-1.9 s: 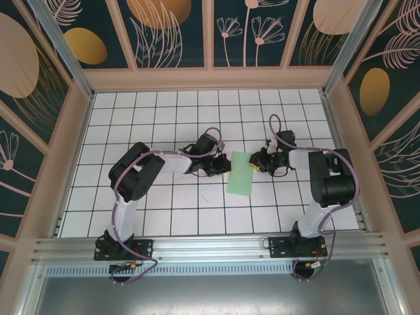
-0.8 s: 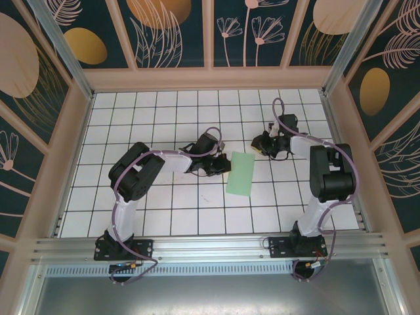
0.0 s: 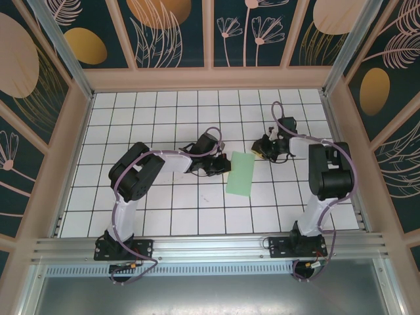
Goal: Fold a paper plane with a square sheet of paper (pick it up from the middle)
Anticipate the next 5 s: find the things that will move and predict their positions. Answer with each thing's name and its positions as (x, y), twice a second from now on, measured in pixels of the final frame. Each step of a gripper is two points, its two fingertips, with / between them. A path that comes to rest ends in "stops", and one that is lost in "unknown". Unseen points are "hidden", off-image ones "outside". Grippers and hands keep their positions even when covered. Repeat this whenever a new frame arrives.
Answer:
green folded paper: (240, 174) (240, 174) (240, 173) (240, 173) (240, 173) (236, 172) (229, 172) (225, 172) (225, 171) stops
robot's left gripper: (230, 169)/(231, 169) (230, 170)/(231, 169) (230, 170)/(231, 169) (230, 170)/(231, 169) (230, 169)/(230, 169) (226, 171)/(226, 171) (217, 168)/(217, 167) (215, 170)/(215, 170) (216, 168)/(216, 168) (216, 167)/(216, 167) (205, 161)/(215, 156)
robot's right gripper: (252, 150)/(254, 152) (246, 181)/(249, 183) (245, 193)/(248, 196) (244, 186)/(247, 188) (246, 187)/(249, 190) (245, 165)/(254, 169) (231, 173)/(242, 170) (215, 196)/(229, 184) (215, 190)/(225, 180) (220, 185)/(221, 184) (218, 181)/(218, 181)

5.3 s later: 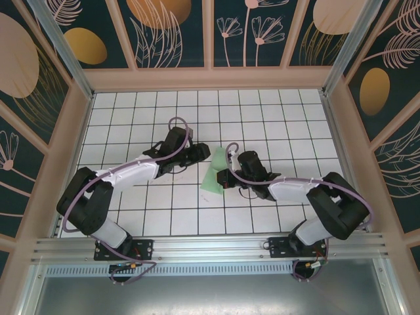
robot's left gripper: (199, 156)/(208, 152) (207, 165)/(209, 164) (214, 181)/(214, 181) stops
robot's right gripper: (216, 177)/(217, 177) (221, 180)/(221, 180) (220, 179)/(220, 179) (224, 177)/(224, 177) (227, 175)/(228, 175) stops

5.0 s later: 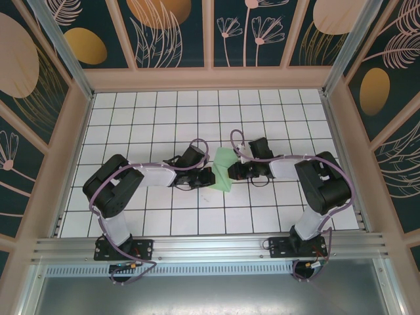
robot's left gripper: (213, 182)/(214, 182) (213, 182)/(214, 181) (213, 181)/(214, 181) (212, 181)/(214, 180) (210, 177)/(214, 176) (214, 163)/(221, 161) (218, 162)/(223, 160) (217, 164)/(223, 162) (217, 165)/(222, 162) (217, 164)/(223, 161) (213, 170)/(217, 169)

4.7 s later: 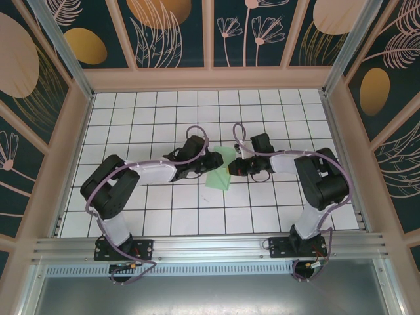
robot's left gripper: (215, 163)/(222, 161) (214, 174)/(217, 173) (212, 179)/(214, 179) (212, 179)/(214, 178) (213, 179)/(215, 178) (218, 167)/(221, 165) (222, 163)/(225, 161) (221, 167)/(224, 165) (219, 170)/(222, 168) (216, 162)/(221, 160) (215, 165)/(219, 164)

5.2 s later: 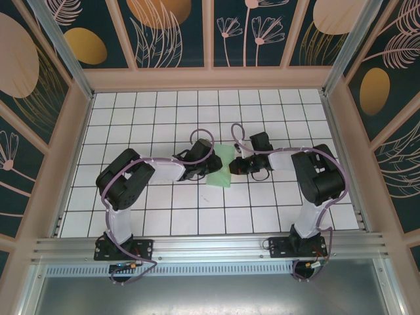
robot's left gripper: (215, 165)/(219, 164) (213, 160)/(218, 158) (213, 163)/(217, 162) (220, 161)/(222, 160) (221, 174)/(222, 173) (222, 169)/(224, 169) (227, 179)/(227, 179) (226, 179)/(228, 178) (229, 180)/(230, 179) (230, 184)/(232, 184) (228, 170)/(230, 169)

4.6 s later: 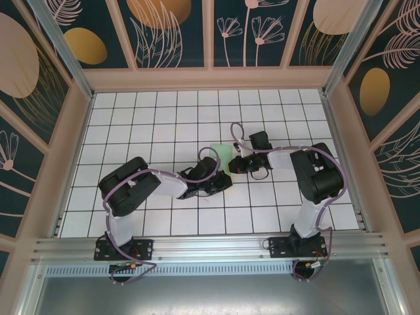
robot's left gripper: (230, 184)/(232, 183) (228, 171)/(230, 171) (228, 181)/(229, 181) (219, 166)/(221, 165) (217, 169)/(219, 168) (218, 169)/(220, 168) (218, 169)/(220, 168) (218, 169)/(220, 168) (218, 169)/(220, 168) (224, 166)/(226, 165) (222, 173)/(223, 172)
robot's right gripper: (228, 169)/(228, 169) (228, 169)/(228, 169) (228, 169)/(228, 169) (228, 169)/(228, 169) (227, 169)/(228, 169) (229, 160)/(232, 159) (223, 179)/(223, 179) (226, 183)/(226, 183) stops

